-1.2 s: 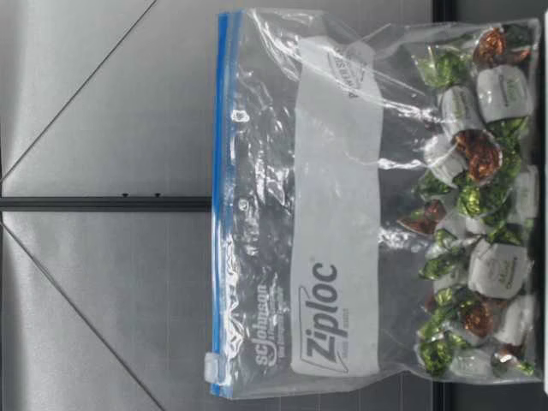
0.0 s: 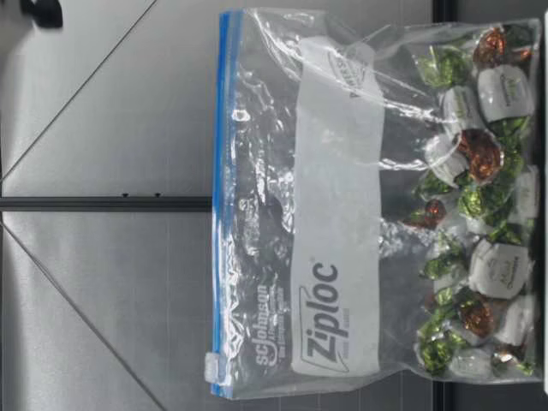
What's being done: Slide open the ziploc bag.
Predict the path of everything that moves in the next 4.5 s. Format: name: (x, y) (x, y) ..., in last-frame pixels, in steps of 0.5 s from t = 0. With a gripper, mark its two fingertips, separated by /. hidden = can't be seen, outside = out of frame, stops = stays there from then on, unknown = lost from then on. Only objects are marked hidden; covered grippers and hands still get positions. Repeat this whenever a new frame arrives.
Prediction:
left gripper: (46, 26)/(56, 27) (27, 300)/(48, 289) (84, 346)/(103, 333) (156, 366)/(172, 350) (200, 384)/(210, 367) (216, 376)/(219, 369) (229, 321)/(233, 316) (231, 211)/(233, 211) (233, 102)/(232, 106) (235, 37)/(232, 43)
right gripper: outside (221, 398)/(262, 397) (246, 372)/(276, 378) (254, 369)/(260, 372) (252, 370)/(258, 373) (253, 370)/(259, 373) (260, 371)/(265, 375) (270, 375)/(275, 380) (280, 379)/(286, 384) (286, 382)/(292, 387)

